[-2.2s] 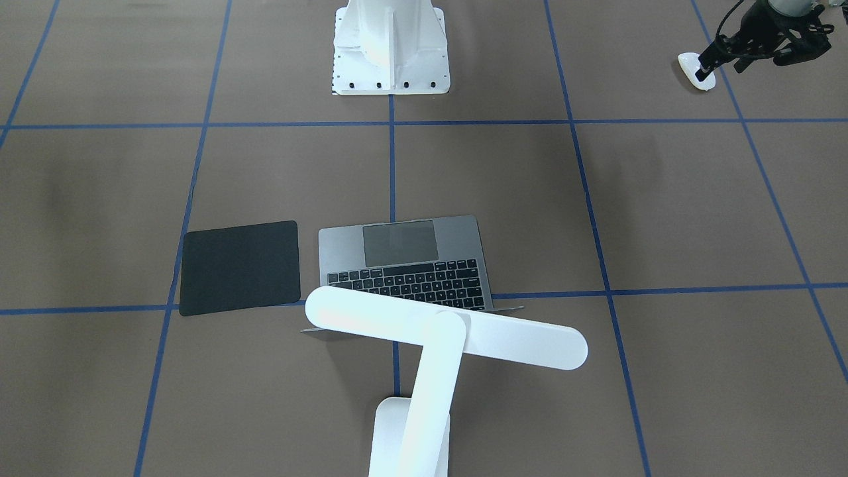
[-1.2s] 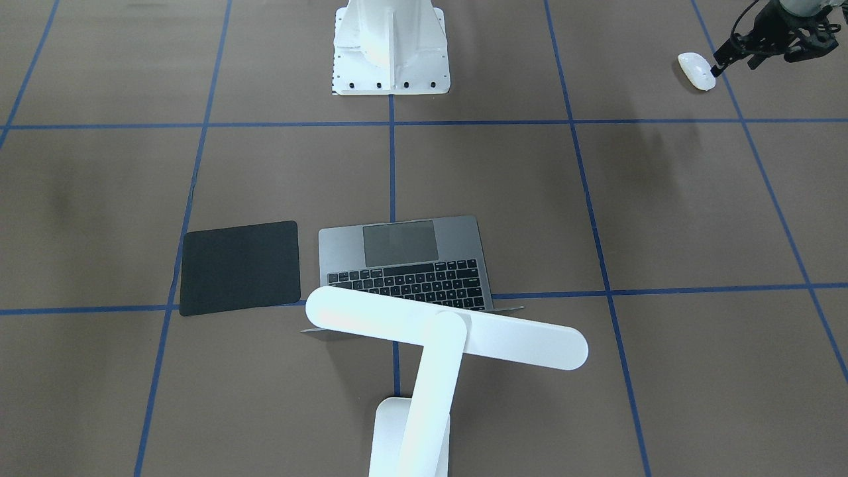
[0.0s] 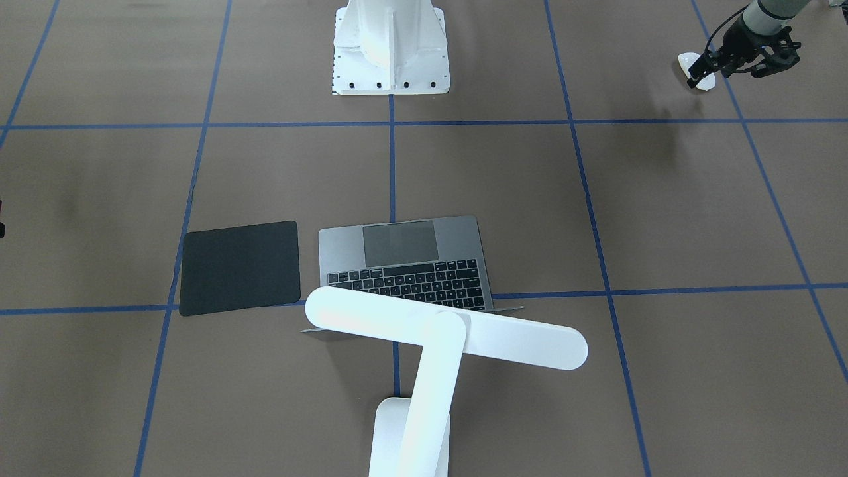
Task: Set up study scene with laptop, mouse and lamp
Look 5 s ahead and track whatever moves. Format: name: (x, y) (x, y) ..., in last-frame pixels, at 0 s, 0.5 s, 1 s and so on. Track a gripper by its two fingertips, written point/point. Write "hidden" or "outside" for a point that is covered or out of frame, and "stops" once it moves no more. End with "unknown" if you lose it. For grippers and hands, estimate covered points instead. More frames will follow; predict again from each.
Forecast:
white computer mouse: (697, 72) (697, 72) (697, 72) (697, 72) (695, 70) (692, 67) (666, 74) (624, 87) (569, 108) (494, 141) (391, 182)
robot's left gripper: (720, 74)/(688, 85) (719, 69)/(688, 82) (719, 67)/(687, 79) (713, 68)/(680, 77) (708, 68)/(679, 76) (701, 67)/(681, 72) (677, 62)/(658, 64) (637, 73)/(618, 71) (582, 111)/(560, 109) (504, 142)/(478, 137) (406, 180)/(376, 176)
robot's right gripper: outside (1, 230)/outside (2, 229)/outside (2, 229)/outside (4, 228)/outside (10, 228)/outside (22, 228)/outside (36, 228)/outside (41, 234)/outside (41, 236)/outside (41, 244)/outside

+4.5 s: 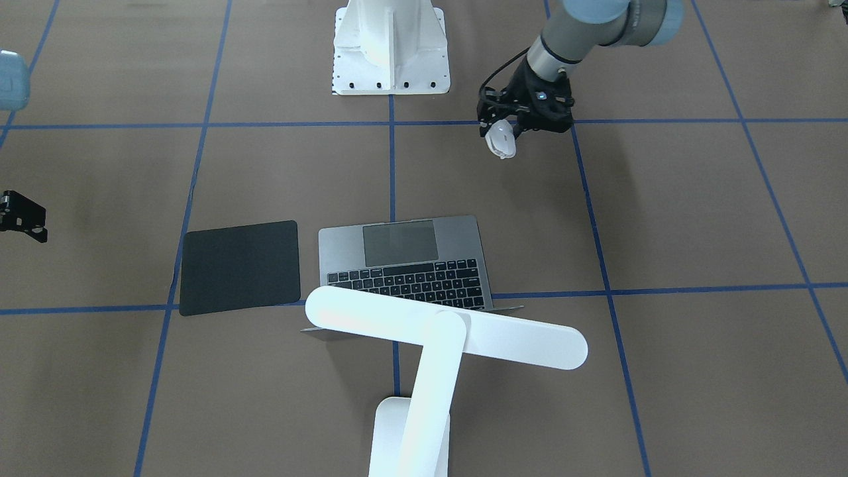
white computer mouse: (501, 138) (398, 179) (301, 218) (258, 240) (257, 242) (255, 244) (256, 246) (258, 249) stops
robot's left gripper: (510, 140)/(484, 135) (413, 178)/(383, 173) (318, 214)/(286, 212) (280, 239)/(248, 236) (272, 241)/(241, 239) (274, 244)/(243, 244) (274, 244)/(243, 244) (278, 245)/(241, 245) (279, 245)/(237, 245) (276, 246)/(232, 245) (368, 235)/(322, 234)
robot's right gripper: (41, 236)/outside (41, 243)/outside (42, 253)/outside (44, 259)/outside (51, 257)/outside (53, 259)/outside (55, 259)/outside (55, 260)/outside (55, 261)/outside (55, 263)/outside (56, 268)/outside

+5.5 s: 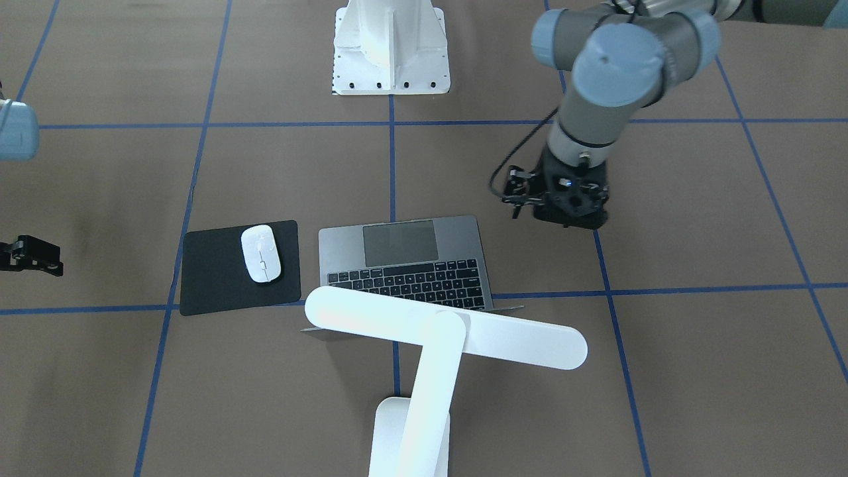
robot's left gripper: (564, 224)/(518, 215) (751, 206)/(698, 192) outside/(801, 180) outside/(815, 171) outside/(818, 168) outside/(821, 167) outside/(838, 158) stops
robot's right gripper: (57, 269)/outside (54, 267)/outside (32, 260)/outside (11, 245)/outside (3, 240)/outside outside outside outside outside outside outside

